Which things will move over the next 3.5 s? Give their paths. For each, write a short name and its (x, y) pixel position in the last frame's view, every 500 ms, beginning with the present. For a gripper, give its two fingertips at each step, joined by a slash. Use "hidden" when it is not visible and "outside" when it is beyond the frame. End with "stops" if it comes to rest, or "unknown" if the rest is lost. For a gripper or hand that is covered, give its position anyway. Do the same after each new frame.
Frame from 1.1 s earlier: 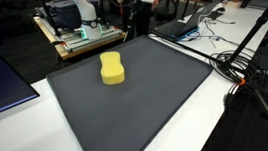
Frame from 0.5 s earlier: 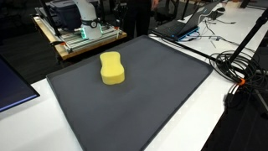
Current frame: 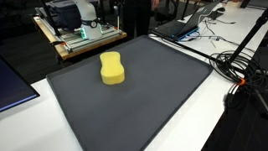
screwdriver with dark handle: (117, 15) (108, 18) (96, 24) (95, 32) (101, 38) (107, 40) (111, 44) (111, 49)
gripper: (118, 15)/(120, 15) (108, 15)/(110, 15) (92, 20)/(94, 20) (90, 31)/(93, 31) (101, 39)/(103, 38) (107, 39)/(109, 38) (111, 43)/(112, 42) (110, 51)/(112, 51)

